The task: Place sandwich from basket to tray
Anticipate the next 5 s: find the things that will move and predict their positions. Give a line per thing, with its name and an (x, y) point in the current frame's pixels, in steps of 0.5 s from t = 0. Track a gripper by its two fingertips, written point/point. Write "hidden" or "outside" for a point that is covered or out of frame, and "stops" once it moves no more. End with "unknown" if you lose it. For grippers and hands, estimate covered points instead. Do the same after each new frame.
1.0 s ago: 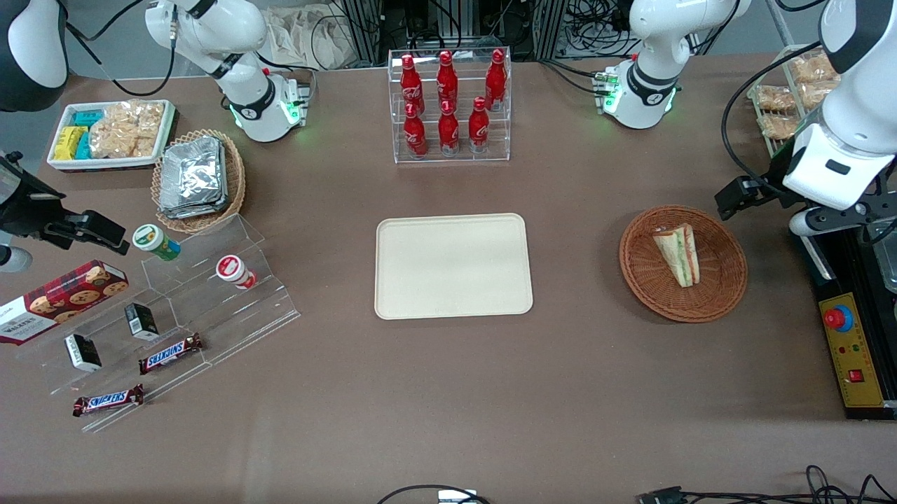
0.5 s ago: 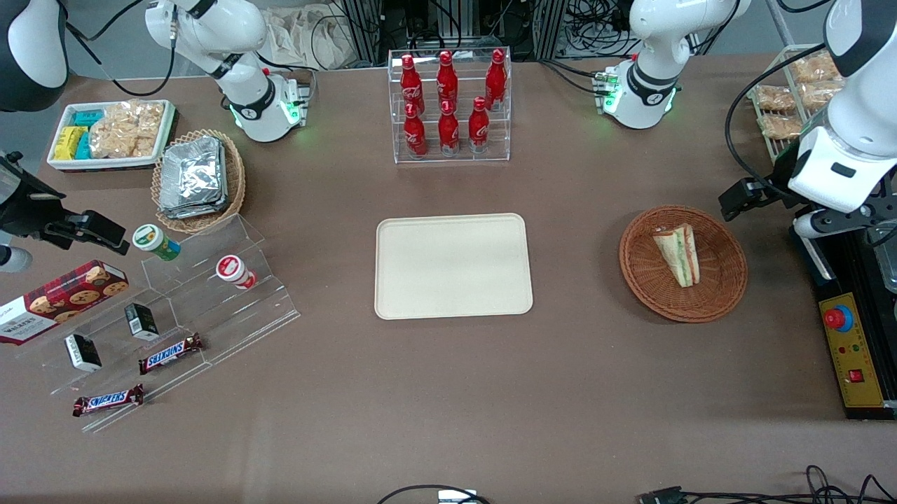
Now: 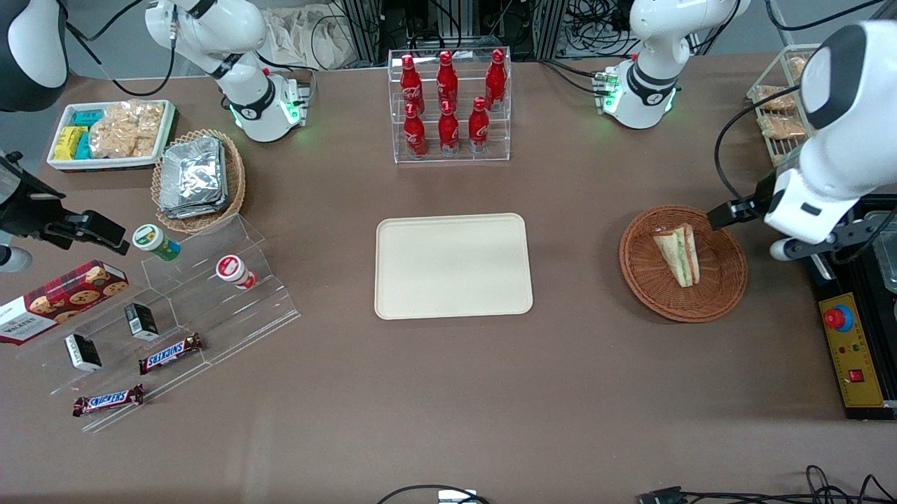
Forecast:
wrapped triangular sandwich: (678, 253) (678, 253) (678, 253) (678, 253) (681, 252) (684, 249) (704, 238) (747, 209) (692, 196) (597, 211) (548, 227)
gripper: (716, 224)/(765, 210) (687, 239)/(730, 227) (673, 250)/(710, 238) (667, 260)/(701, 249) (664, 259)/(695, 248) (671, 257)/(684, 252) (703, 242)/(711, 239) (746, 207)/(755, 205) (685, 192)/(694, 191) (584, 207)/(592, 205) (523, 228)/(531, 226)

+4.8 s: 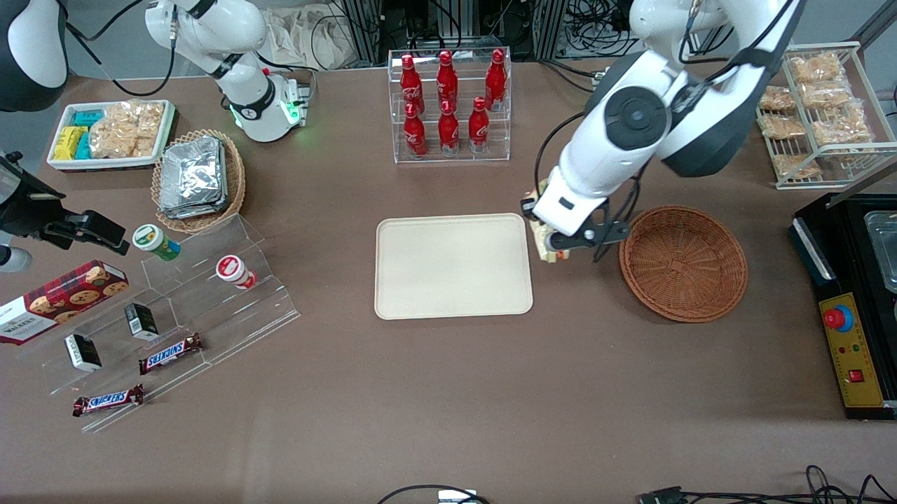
wrapped triangular sandwich: (548, 227) hidden hidden hidden (500, 259) stops
gripper: (541, 221)/(550, 220) (501, 235)/(509, 234) (501, 255)/(508, 254) (494, 257)/(513, 255) (491, 264)/(528, 259) (511, 266)/(553, 257) (571, 286)/(620, 275) (637, 296)/(689, 285) (700, 275)/(756, 263) (773, 261)/(829, 253) (791, 250)/(849, 241)

